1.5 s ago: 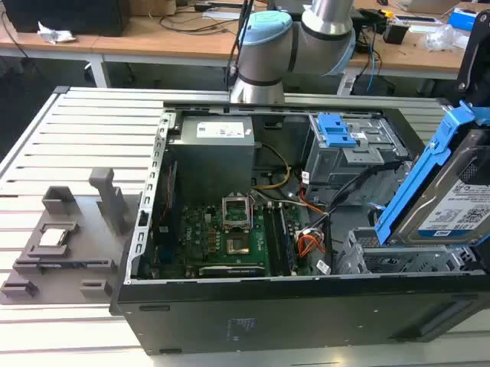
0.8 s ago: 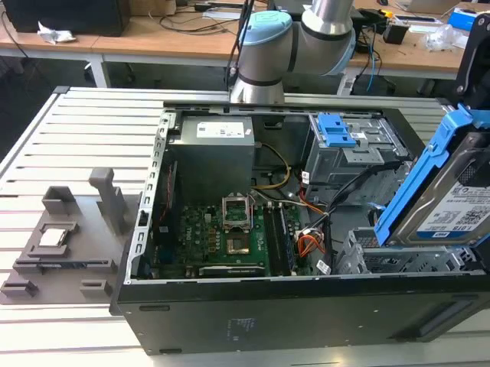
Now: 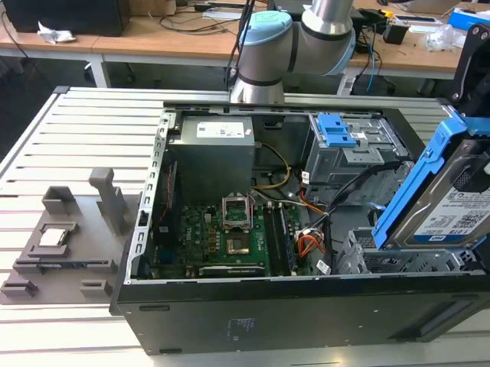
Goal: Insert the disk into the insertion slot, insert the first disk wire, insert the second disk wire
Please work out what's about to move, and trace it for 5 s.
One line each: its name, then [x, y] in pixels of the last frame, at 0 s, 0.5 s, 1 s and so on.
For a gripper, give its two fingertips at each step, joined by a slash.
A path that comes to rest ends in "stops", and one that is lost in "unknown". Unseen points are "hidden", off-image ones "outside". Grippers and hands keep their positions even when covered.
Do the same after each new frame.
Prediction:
hard disk in blue caddy: [462, 189] [459, 192] [457, 194] [455, 197] [454, 198] [452, 200] [450, 202] [449, 204] [447, 205] [442, 201] [437, 193]
gripper: [452, 160]/[469, 182] [450, 163]/[466, 185] [448, 166]/[464, 188] [446, 169]/[462, 190] [444, 171]/[460, 192] [443, 173]/[458, 194] [442, 174]/[457, 196] [440, 176]/[455, 198] [439, 178]/[454, 200] [433, 173]/[447, 193] [425, 166]/[438, 185]

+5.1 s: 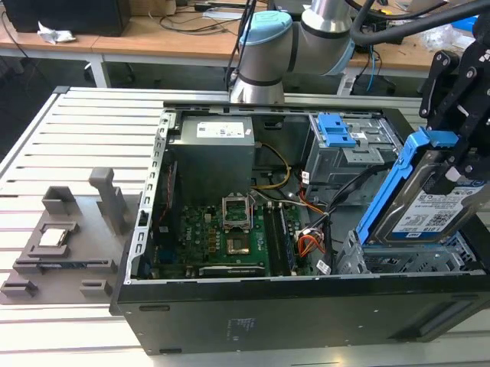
hard disk in blue caddy: [436, 192] [433, 195] [431, 198] [428, 201] [426, 204] [423, 206] [421, 209] [419, 212] [414, 218] [407, 229] [399, 239]
gripper: [424, 165]/[436, 184] [420, 165]/[432, 183] [419, 168]/[431, 187] [416, 173]/[428, 191] [415, 175]/[426, 194] [413, 179]/[424, 197] [410, 182]/[421, 201] [408, 185]/[419, 204] stops

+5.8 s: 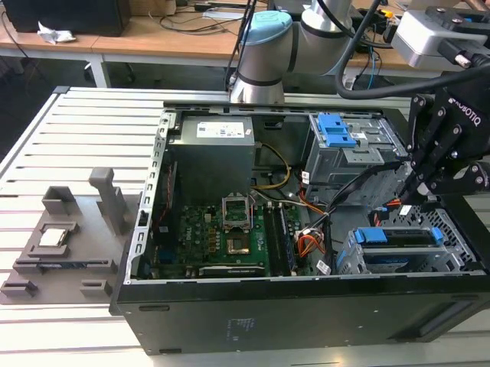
gripper: [410, 191]/[415, 200] [413, 195]/[413, 196] [412, 195]/[413, 196] [414, 196]/[414, 196] [420, 197]/[420, 197] [423, 198]/[423, 199] [420, 203]/[421, 203] [420, 207]/[420, 208] [425, 210]/[425, 210] stops

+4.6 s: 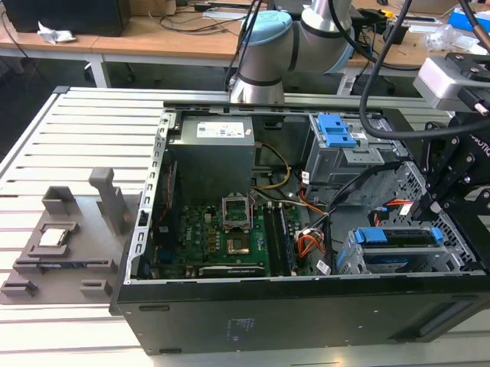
gripper: [425, 211]/[426, 212] [425, 212]/[426, 212] [425, 212]/[426, 212] [425, 212]/[426, 212] [421, 205]/[430, 220] [420, 203]/[431, 221] [419, 204]/[433, 221] [419, 204]/[434, 221] [417, 200]/[432, 217] [416, 195]/[430, 211] [415, 190]/[430, 205]

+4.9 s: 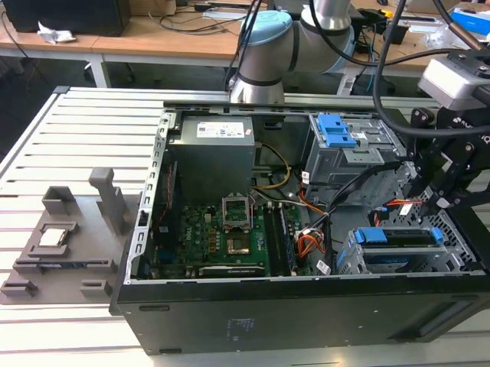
gripper: [416, 191]/[430, 207] [416, 186]/[430, 201] [419, 186]/[433, 201] [422, 189]/[437, 204] [420, 191]/[434, 206] [420, 193]/[434, 208] [420, 196]/[434, 210] [424, 200]/[431, 207] [425, 202]/[429, 206] [425, 207]/[429, 211] [424, 212]/[428, 216]

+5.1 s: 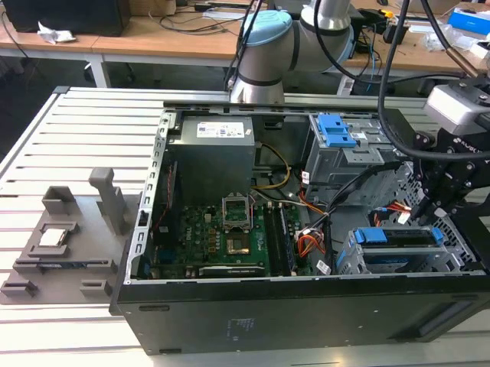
gripper: [424, 213]/[428, 217] [422, 219]/[426, 223] [420, 221]/[424, 225] [419, 221]/[423, 225] [419, 220]/[422, 224] [417, 219]/[420, 223] [415, 215]/[417, 220] stops

